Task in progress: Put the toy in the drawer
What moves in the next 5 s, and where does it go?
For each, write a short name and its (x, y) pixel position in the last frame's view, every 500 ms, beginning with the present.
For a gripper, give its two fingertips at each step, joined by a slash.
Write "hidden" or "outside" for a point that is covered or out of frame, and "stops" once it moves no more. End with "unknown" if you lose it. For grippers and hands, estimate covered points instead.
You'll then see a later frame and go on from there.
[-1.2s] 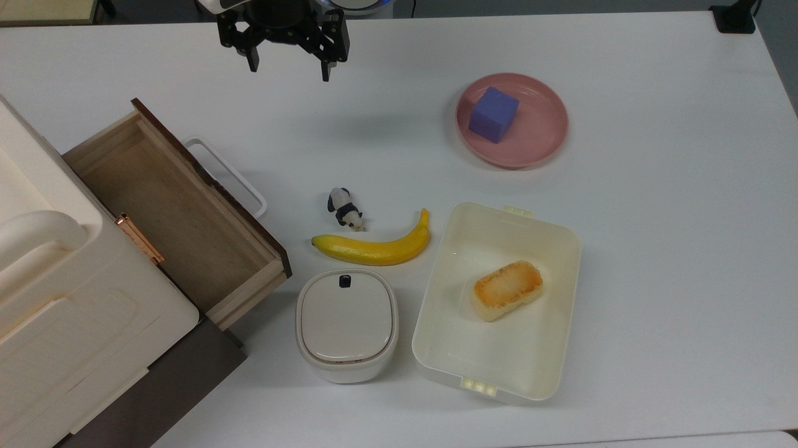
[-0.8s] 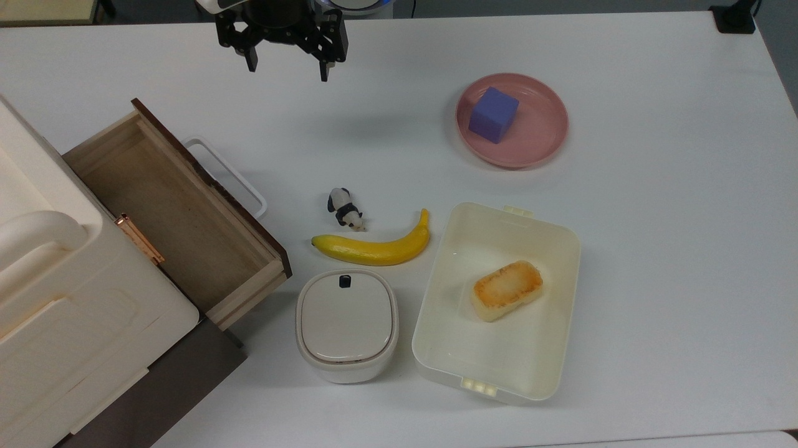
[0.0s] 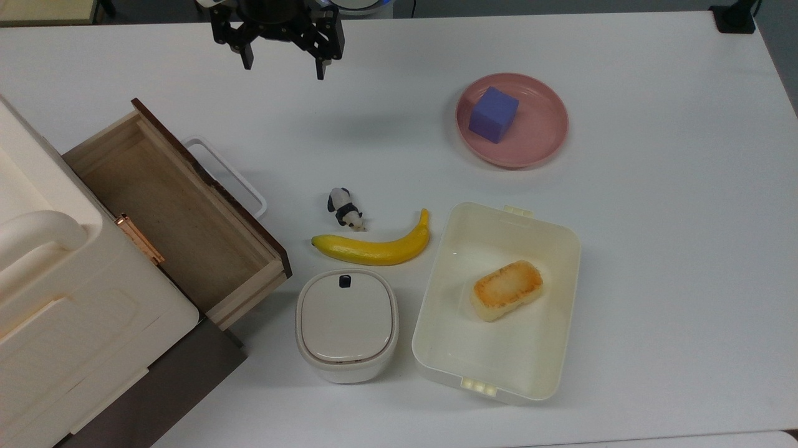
black and white toy animal: (345, 209) (345, 209) (345, 209) (345, 209) (345, 209) (345, 209) (345, 209) (338, 198) (303, 152) (198, 152) (161, 207)
black two-finger gripper: (248, 68)/(320, 80) (249, 64)/(322, 75) (248, 65)/(322, 74) (268, 88)/(335, 91) (301, 141)/(353, 137) (328, 204)/(364, 193) (327, 215)/(361, 208) (328, 204)/(350, 197) (289, 155)/(316, 148) (181, 150)/(215, 147) (137, 201)/(181, 200)

